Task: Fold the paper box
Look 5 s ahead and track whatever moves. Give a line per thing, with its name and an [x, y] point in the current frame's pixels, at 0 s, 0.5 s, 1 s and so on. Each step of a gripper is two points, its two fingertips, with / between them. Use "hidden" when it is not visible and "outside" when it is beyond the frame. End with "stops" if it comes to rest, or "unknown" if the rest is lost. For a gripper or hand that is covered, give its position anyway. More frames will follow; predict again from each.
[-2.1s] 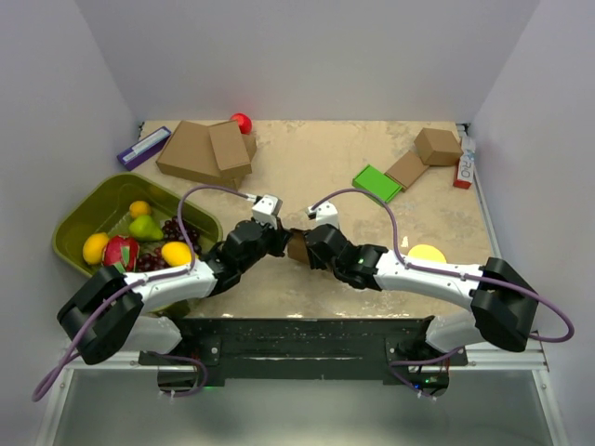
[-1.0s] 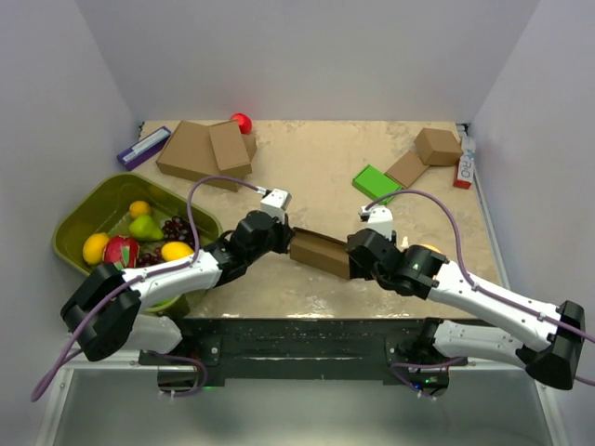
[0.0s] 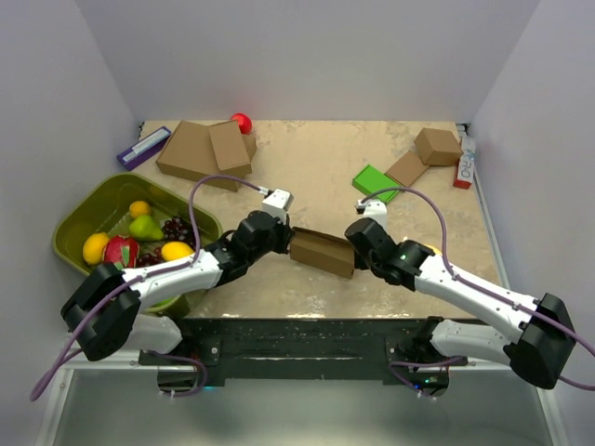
brown paper box: [323, 253] [327, 252] [331, 251] [331, 251] [330, 253] [331, 255] [330, 258] [329, 262] stops
robot's left gripper: [293, 232]/[293, 232] [296, 234]/[296, 234] [297, 235]/[297, 235] [299, 235]/[299, 235] [298, 236]/[298, 236] [297, 236]/[297, 236] [297, 237]/[297, 237] [298, 238]/[298, 238] [293, 238]/[303, 244] [283, 231]/[304, 243] [290, 223]/[310, 231]
robot's right gripper: [361, 252]/[361, 252] [363, 246]/[363, 246] [364, 246]/[364, 246] [365, 246]/[365, 246] [358, 252]/[367, 252] [361, 231]/[385, 237] [358, 245]/[371, 248] [353, 256]/[364, 259] [350, 252]/[375, 259] [351, 251]/[375, 256] [347, 252]/[371, 257]

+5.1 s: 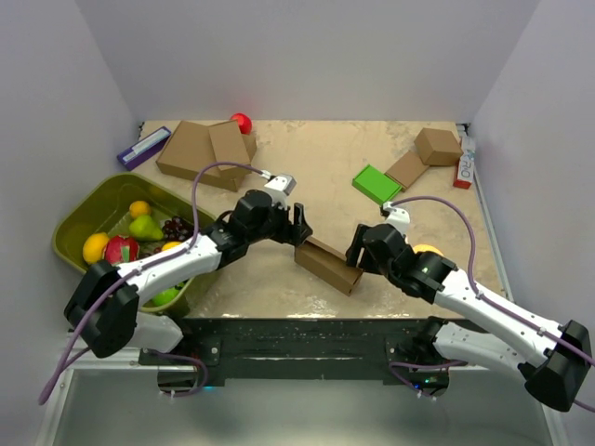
robot's left gripper: [291, 223]/[311, 230] [290, 235]/[307, 241] [293, 239]/[305, 244] [295, 240]/[305, 244] [295, 240]/[305, 244] [295, 242]/[304, 245] [291, 243]/[303, 247] [285, 236]/[302, 243] [287, 241]/[295, 244] stops
robot's right gripper: [347, 252]/[371, 257] [347, 253]/[371, 257] [351, 262]/[365, 264] [352, 275]/[363, 277] [351, 274]/[364, 276] [350, 281]/[359, 283] [354, 266]/[366, 269] [359, 264]/[369, 267] [357, 270]/[363, 272] [356, 273]/[357, 273] [354, 272]/[355, 272]

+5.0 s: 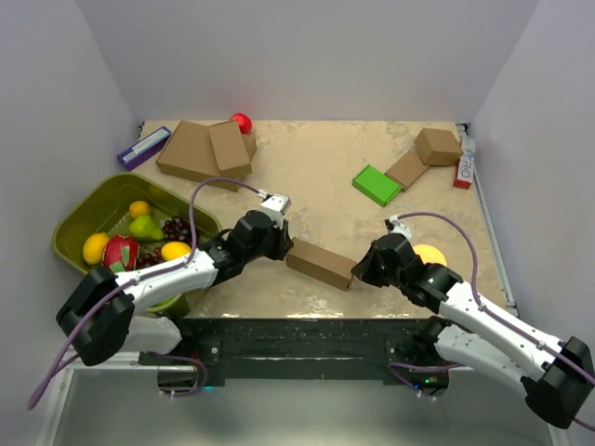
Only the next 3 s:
brown paper box: [322, 264] [320, 267] [326, 271] [329, 276] [328, 286] [326, 292] [326, 292]
robot's left gripper: [286, 242]/[291, 243] [280, 249]/[287, 251] [279, 265]/[294, 270] [275, 270]/[296, 277] [275, 279]/[297, 289] [265, 207]/[292, 213] [226, 162]/[259, 167]
robot's right gripper: [354, 271]/[355, 272] [358, 277]/[358, 277] [352, 283]/[366, 286] [351, 259]/[375, 264] [354, 261]/[383, 267] [366, 228]/[395, 235] [408, 193]/[438, 204]

